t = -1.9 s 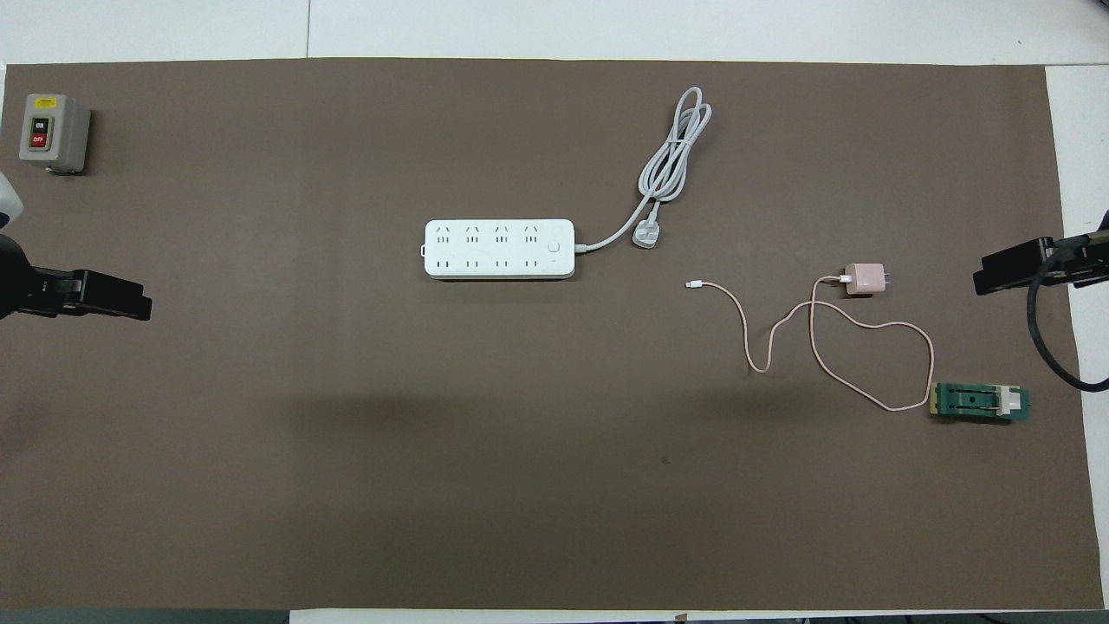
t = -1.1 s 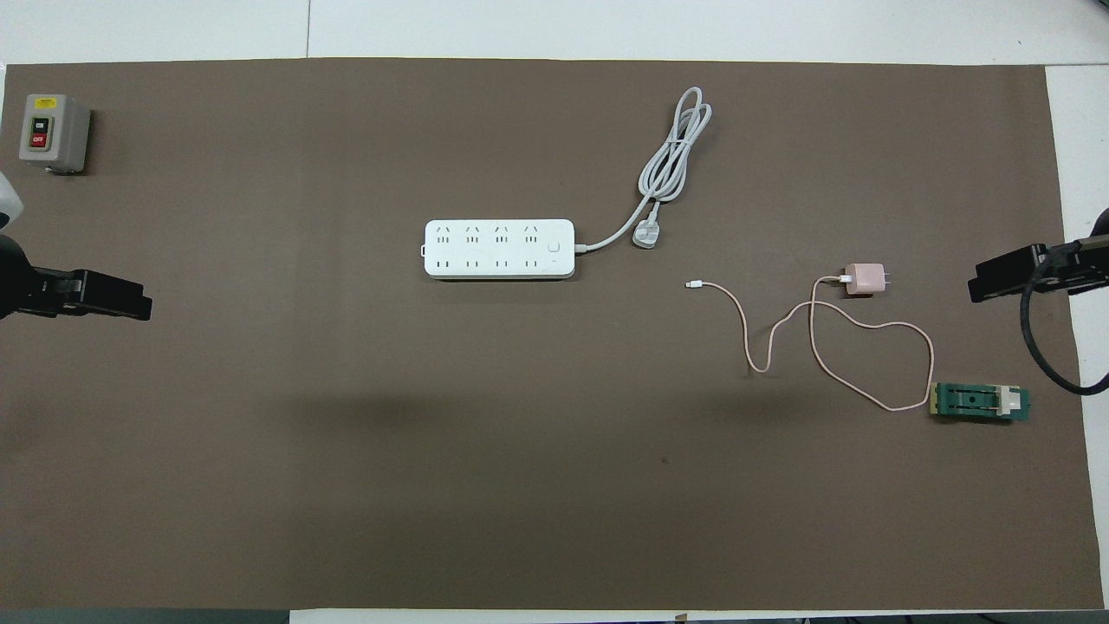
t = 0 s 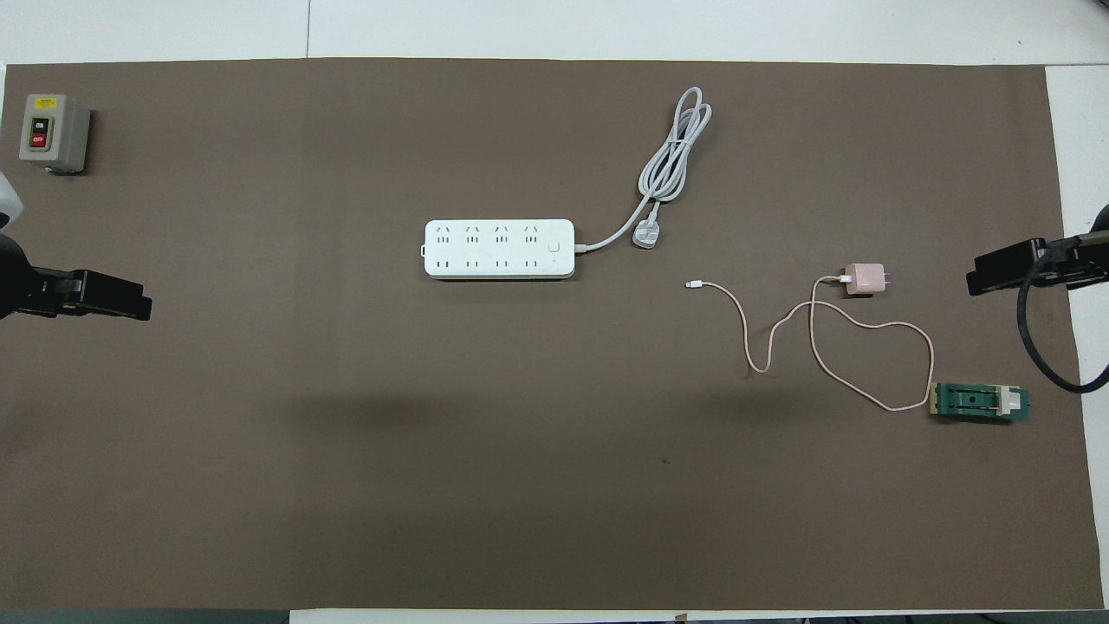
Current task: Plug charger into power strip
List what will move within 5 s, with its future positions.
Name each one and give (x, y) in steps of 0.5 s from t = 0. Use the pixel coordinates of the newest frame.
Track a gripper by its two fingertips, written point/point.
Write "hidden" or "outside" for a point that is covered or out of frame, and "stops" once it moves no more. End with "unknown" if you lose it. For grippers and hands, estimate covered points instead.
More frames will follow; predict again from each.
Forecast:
robot's left gripper: (140, 308)/(51, 306) (140, 308)/(51, 306) (140, 308)/(51, 306) (140, 308)/(51, 306) (140, 308)/(51, 306) (140, 308)/(51, 306) (141, 308)/(52, 306) (162, 302)/(75, 305) (200, 301)/(117, 302) (241, 281)/(161, 285) (244, 284)/(164, 288)
robot's right gripper: (1066, 279)/(975, 283) (1031, 292)/(944, 269) (1012, 295)/(936, 246) (982, 291)/(930, 226) (952, 285)/(923, 212) (916, 271)/(912, 200) (909, 283)/(903, 220) (890, 295)/(878, 233) (882, 309)/(872, 249) stops

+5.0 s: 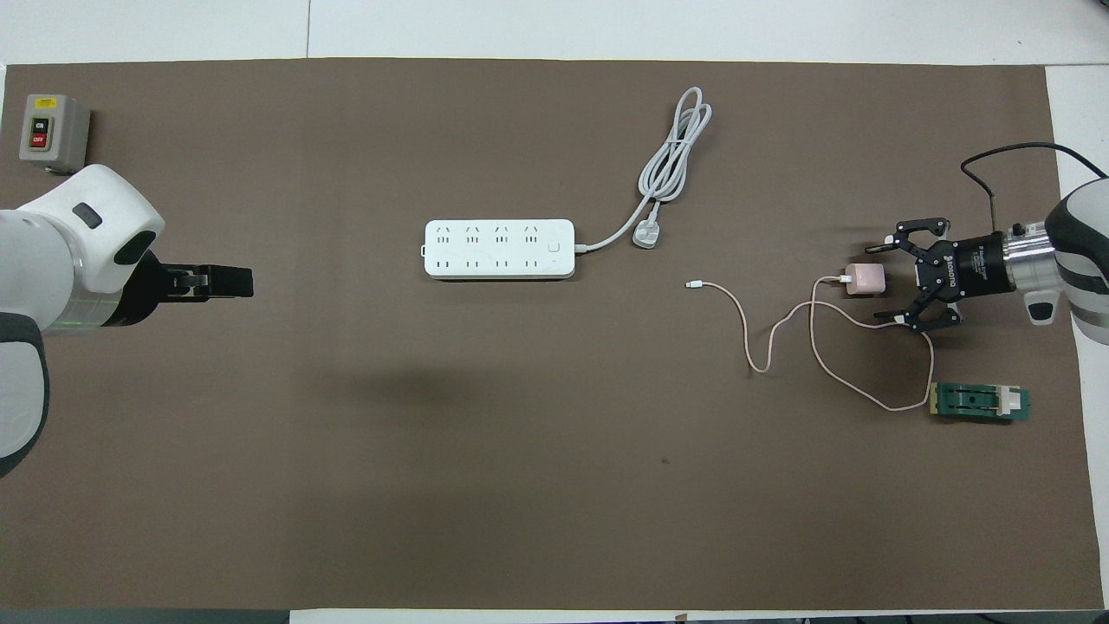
pink charger with cable: (865, 279) (865, 279) (865, 277) (857, 264) (814, 231) (761, 226) (716, 232) (612, 251) (584, 256) stops
robot's left gripper: (244, 284)/(164, 288) (247, 291)/(168, 294) (260, 302)/(203, 314) (333, 294)/(299, 313) (392, 282)/(388, 299) (477, 269)/(480, 284) (498, 241)/(498, 255) (517, 238)/(517, 253) (537, 261)/(536, 277) (532, 281)/(531, 295) (567, 290)/(556, 303)
robot's right gripper: (873, 311)/(865, 252) (869, 311)/(862, 259) (861, 298)/(858, 268) (859, 274)/(856, 243) (809, 246)/(807, 212) (761, 245)/(757, 206) (672, 265)/(668, 226) (605, 276)/(603, 237) (578, 278)/(578, 239) stops

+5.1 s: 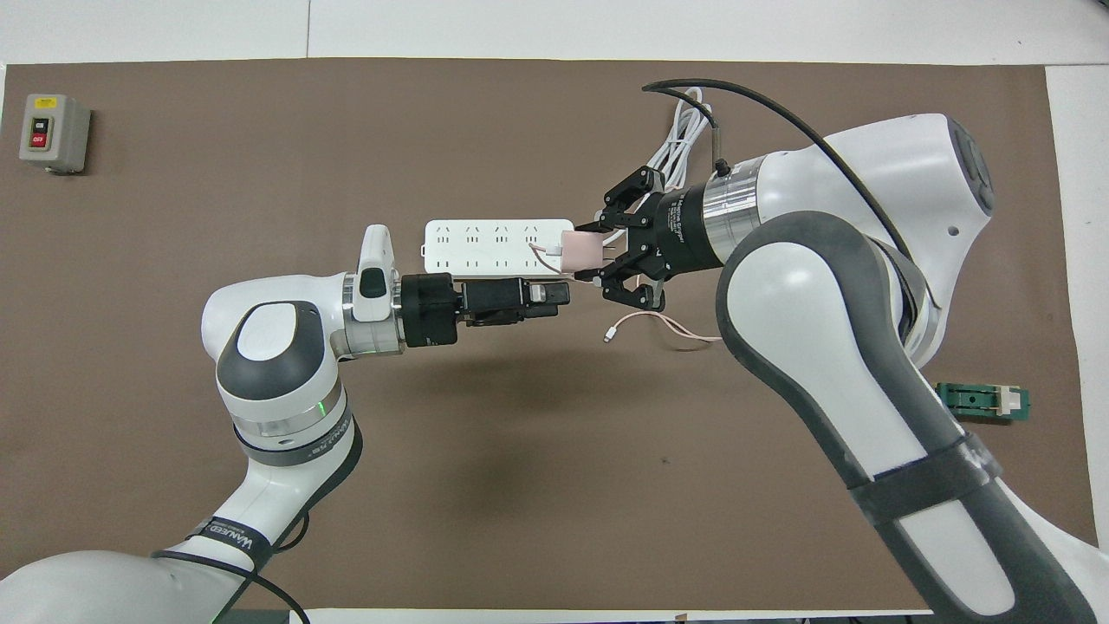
robot's left gripper: (572, 289)/(561, 302) (569, 241)/(558, 259) (571, 208)/(560, 233) (575, 215)/(564, 239) (579, 225)/(569, 246) (569, 228)/(561, 248) (575, 232)/(566, 250) (578, 235)/(569, 252) (586, 245)/(581, 251) stops

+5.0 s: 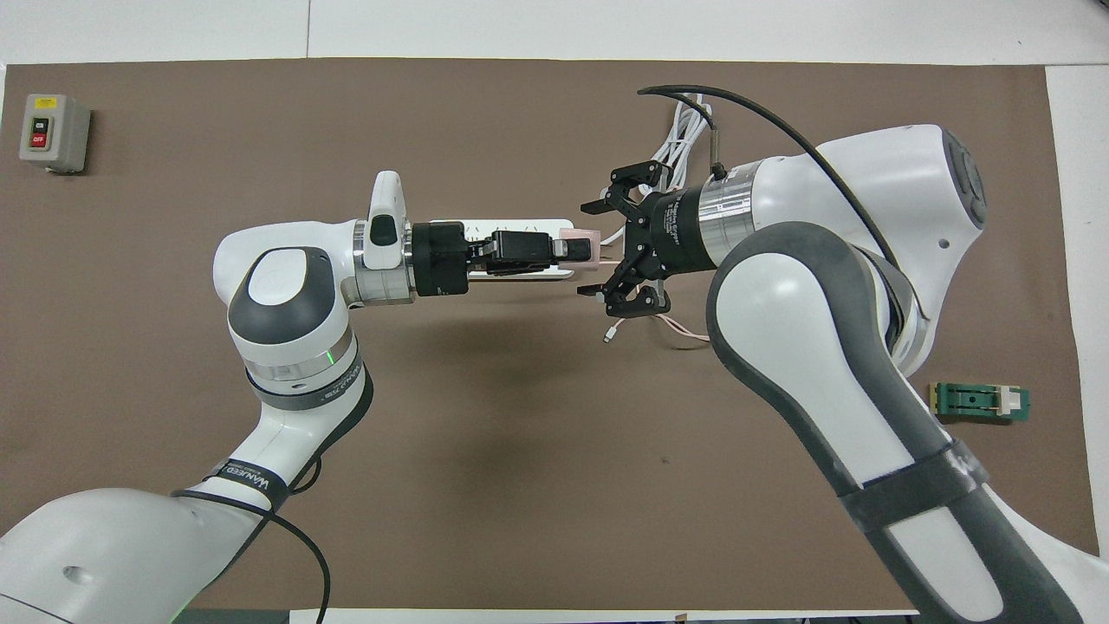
pink charger with cable: (580, 248) (561, 229) (476, 201) (328, 244) (136, 335) (2, 381) hidden hidden (138, 291) (274, 295) (359, 288)
robot's left gripper: (585, 246)/(581, 250) (564, 220)/(559, 226) (494, 179)/(487, 189) (330, 240)/(316, 250) (153, 348)/(133, 354) outside outside outside (138, 268)/(118, 290) (304, 281)/(295, 306) (367, 260)/(363, 284)
robot's right gripper: (583, 286)/(586, 212) (626, 267)/(630, 188) (733, 278)/(712, 200) (823, 280)/(792, 201) (907, 299)/(843, 245) (950, 294)/(871, 256) (961, 293)/(876, 268) (1003, 283)/(917, 256) (1016, 276)/(928, 261) (1029, 271)/(941, 266) (1029, 271)/(941, 266)

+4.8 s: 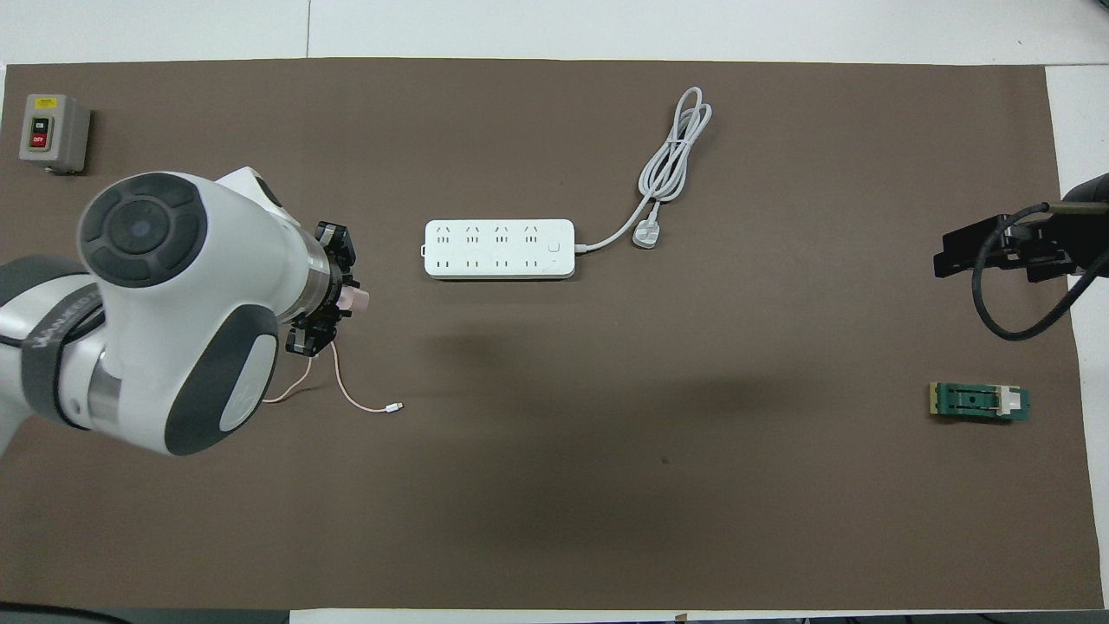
pink charger with cable: (348, 300) (372, 273) (413, 234) (424, 249) (433, 262) stops
robot's left gripper: (357, 280)/(351, 304) (382, 242)/(378, 265) (409, 222)/(407, 244) (420, 235)/(420, 256) (431, 247)/(430, 268) stops
robot's right gripper: (1029, 271)/(941, 266) (1029, 271)/(941, 266) (1029, 271)/(941, 266) (1029, 271)/(941, 266) (1029, 271)/(941, 266) (1029, 271)/(941, 266) (1029, 271)/(941, 266) (1029, 271)/(941, 266) (1029, 271)/(941, 266) (1032, 271)/(944, 266) (1052, 270)/(959, 267)

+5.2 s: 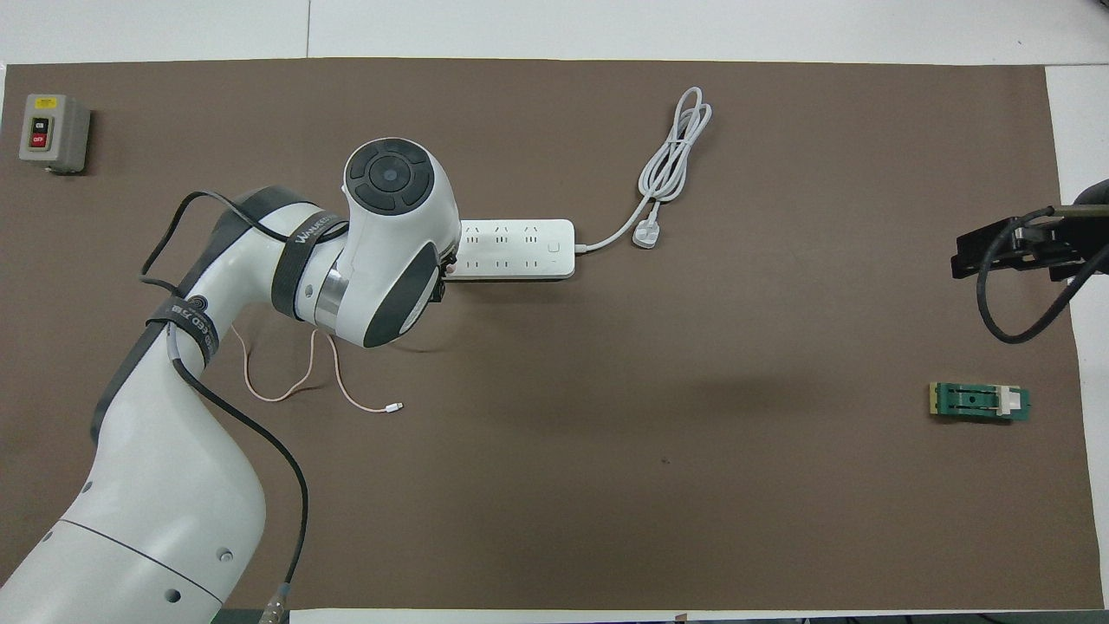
robot's left gripper: (440, 252)/(439, 273) (441, 253)/(439, 274) (443, 253)/(441, 282) (431, 227)/(423, 292) (384, 211)/(368, 283) (277, 195)/(238, 268) (169, 210)/(100, 269) (92, 228)/(5, 265) (103, 242)/(13, 268) (105, 250)/(13, 266) (99, 255)/(7, 264)

